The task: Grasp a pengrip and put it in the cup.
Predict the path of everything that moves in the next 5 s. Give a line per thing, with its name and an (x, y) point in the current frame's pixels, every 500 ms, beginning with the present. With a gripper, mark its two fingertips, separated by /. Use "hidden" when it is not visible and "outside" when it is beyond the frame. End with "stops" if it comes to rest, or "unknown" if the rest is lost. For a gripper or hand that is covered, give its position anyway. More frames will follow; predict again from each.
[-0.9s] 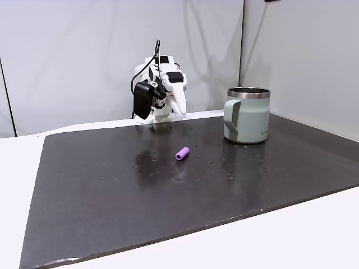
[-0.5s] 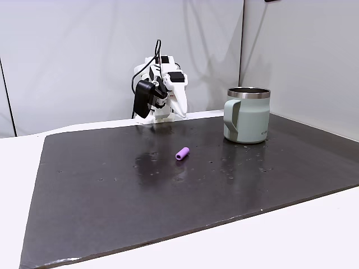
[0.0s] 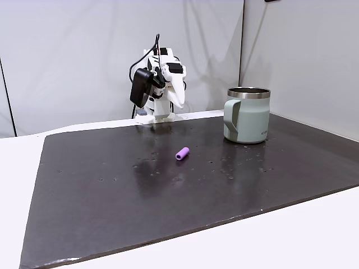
purple pen grip: (182, 154) (182, 154) (182, 154) (182, 154) (182, 154) (182, 154) (182, 154) (183, 154) (193, 137) (203, 119) (219, 90)
white robot gripper: (180, 108)/(182, 107) (169, 99)/(172, 99) (169, 106)/(175, 104) (168, 113)/(179, 109) (167, 120)/(182, 115) (161, 142)/(181, 139) (176, 157)/(197, 155) (178, 157)/(190, 157) (188, 139)/(199, 139) (199, 121)/(208, 121) (215, 92)/(224, 91)

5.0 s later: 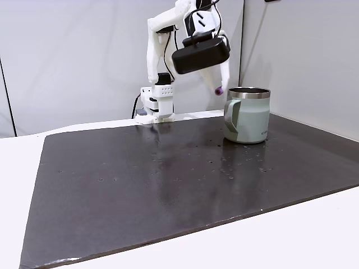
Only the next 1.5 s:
purple pen grip: (219, 90) (235, 73) (247, 68) hidden
white robot gripper: (215, 92)/(224, 91) (232, 76)/(240, 73) (243, 72)/(251, 68) (245, 66)/(269, 51)

